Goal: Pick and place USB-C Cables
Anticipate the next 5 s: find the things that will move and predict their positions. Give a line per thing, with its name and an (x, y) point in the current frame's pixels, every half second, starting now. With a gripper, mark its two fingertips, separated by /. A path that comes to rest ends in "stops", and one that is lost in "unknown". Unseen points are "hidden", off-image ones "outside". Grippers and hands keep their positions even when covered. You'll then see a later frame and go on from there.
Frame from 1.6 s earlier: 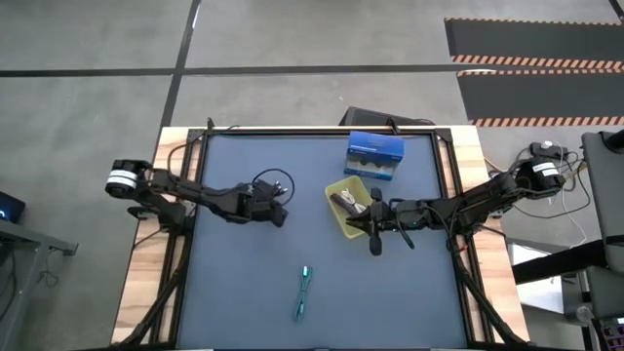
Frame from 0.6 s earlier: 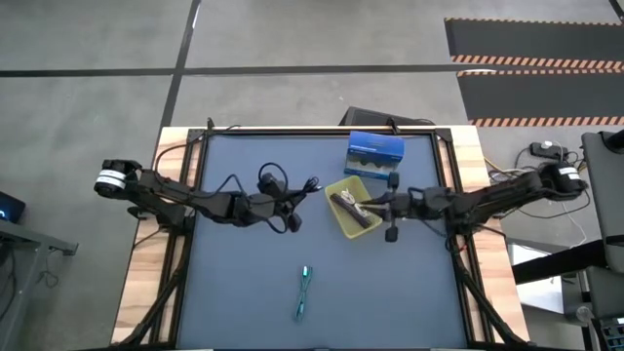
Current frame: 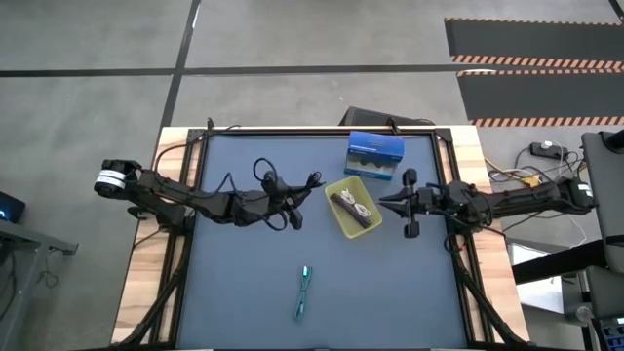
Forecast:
black coiled USB-C cable: (314, 181) (321, 189) (327, 197) (332, 203) (332, 201) (331, 200) (331, 199) (331, 199) (332, 199) (340, 197) (353, 194)
robot's left gripper: (309, 189)/(310, 190) (318, 198)/(318, 200) (325, 209)/(325, 211) (331, 211)/(331, 212) (331, 210)/(331, 212) (330, 202)/(331, 203) (331, 201)/(331, 203) (331, 201)/(331, 204) (329, 202)/(331, 214) (313, 207)/(315, 220) (306, 192)/(309, 206)
robot's right gripper: (382, 200)/(382, 198) (385, 201)/(385, 199) (388, 197)/(388, 195) (365, 195)/(365, 193) (350, 200)/(349, 196) (336, 206)/(334, 191) (327, 205)/(325, 191) (325, 202)/(324, 198) (325, 205)/(324, 200) (339, 200)/(340, 196) (359, 209)/(360, 207)

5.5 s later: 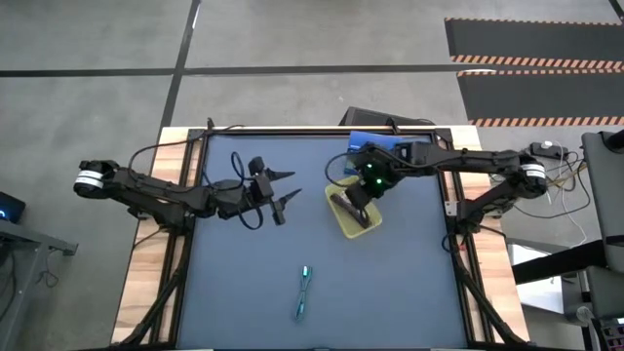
black coiled USB-C cable: (351, 191) (347, 199) (345, 202) stops
robot's left gripper: (295, 173)/(301, 187) (293, 173)/(299, 187) (290, 173)/(296, 187) (290, 173)/(296, 187) (290, 173)/(296, 187) (290, 173)/(296, 187) (290, 174)/(296, 188) (290, 191)/(296, 202) (302, 251)/(307, 256) (289, 273)/(295, 279) (294, 273)/(299, 281)
robot's right gripper: (353, 200)/(355, 199) (344, 202)/(346, 200) (346, 202)/(348, 201) (346, 201)/(349, 199) (345, 203)/(348, 200) (342, 203)/(349, 199) (344, 212)/(346, 204) (341, 224)/(341, 219) (353, 211)/(353, 207) stops

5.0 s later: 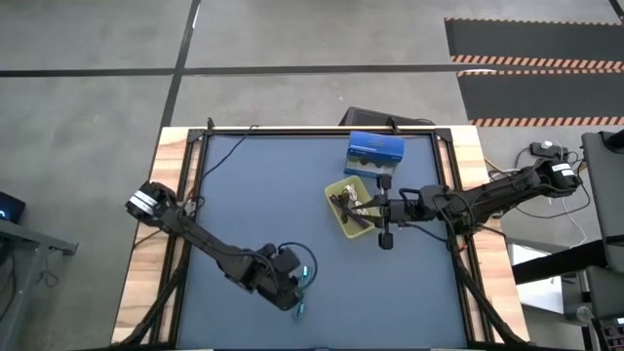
teal coiled USB-C cable: (303, 292) (303, 292) (303, 292) (301, 292) (297, 288) (312, 265) (330, 250) (327, 226) (327, 222) (328, 219) (330, 214)
robot's left gripper: (294, 273)/(299, 281) (308, 278)/(314, 284) (300, 280)/(307, 286) (297, 281)/(302, 285) (296, 278)/(296, 279) (316, 261)/(317, 262) (330, 248)/(330, 249) (324, 228)/(324, 229) (326, 219)/(326, 220) stops
robot's right gripper: (354, 211)/(354, 207) (353, 211)/(353, 207) (353, 208)/(353, 204) (352, 208)/(352, 205) (352, 210)/(352, 206) (356, 220)/(356, 216) (355, 240)/(354, 236) (332, 231)/(332, 228) (326, 233)/(327, 221) (315, 222)/(317, 210) (316, 218)/(316, 216)

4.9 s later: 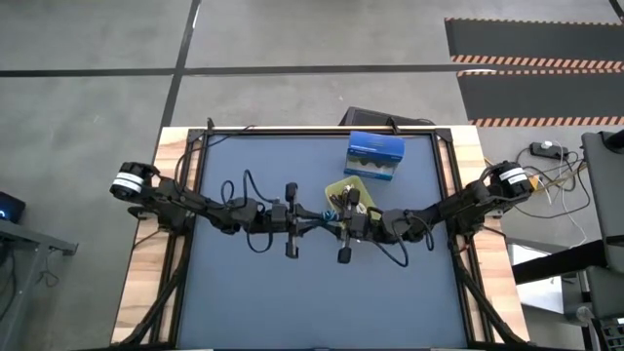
teal coiled USB-C cable: (329, 216) (335, 206) (341, 196) (348, 189) (359, 201) (358, 204) (355, 207) stops
robot's left gripper: (326, 218)/(326, 219) (327, 216)/(327, 227) (315, 204)/(317, 219) (303, 189)/(306, 204) (291, 182)/(295, 198) stops
robot's right gripper: (316, 218)/(316, 217) (319, 218)/(320, 217) (337, 206)/(337, 204) (349, 197)/(350, 196) (353, 192)/(354, 191) (353, 200)/(354, 199) (349, 202)/(350, 201) (345, 206)/(346, 206) (343, 207)/(344, 206) (343, 208)/(344, 207) (344, 209)/(348, 204)

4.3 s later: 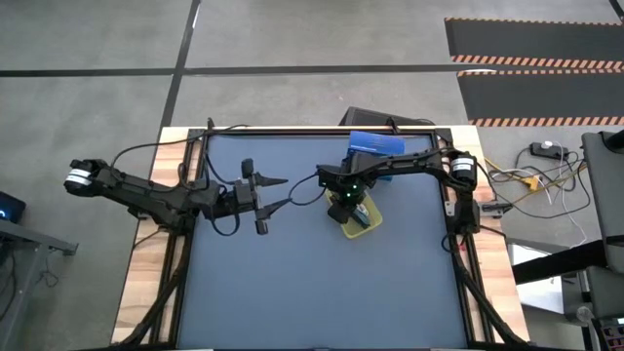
robot's left gripper: (287, 181)/(291, 196) (287, 181)/(291, 196) (287, 181)/(291, 196) (288, 182)/(291, 197) (287, 186)/(291, 201) (291, 192)/(294, 206) (289, 192)/(292, 206) (272, 197)/(273, 207) (260, 199)/(261, 201) (254, 198)/(254, 198) (244, 198)/(244, 198)
robot's right gripper: (343, 208)/(344, 207) (342, 209)/(345, 206) (347, 206)/(351, 201) (333, 205)/(334, 201) (326, 215)/(326, 213) (340, 206)/(340, 205) (361, 197)/(361, 196) (378, 194)/(378, 193) (382, 185)/(382, 184) (386, 185)/(386, 185) (395, 186)/(395, 186)

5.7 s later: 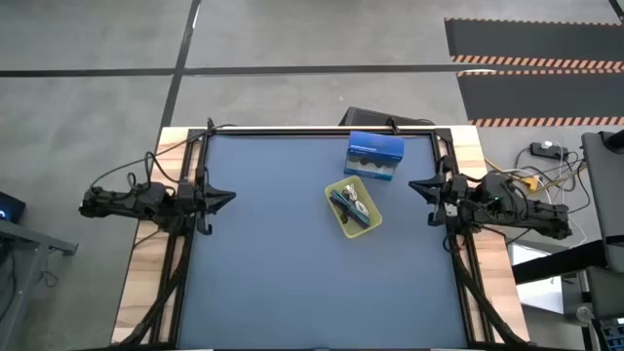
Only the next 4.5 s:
robot's right gripper: (411, 183)/(411, 183) (405, 188)/(405, 188) (395, 194)/(395, 194) (394, 188)/(394, 188) stops

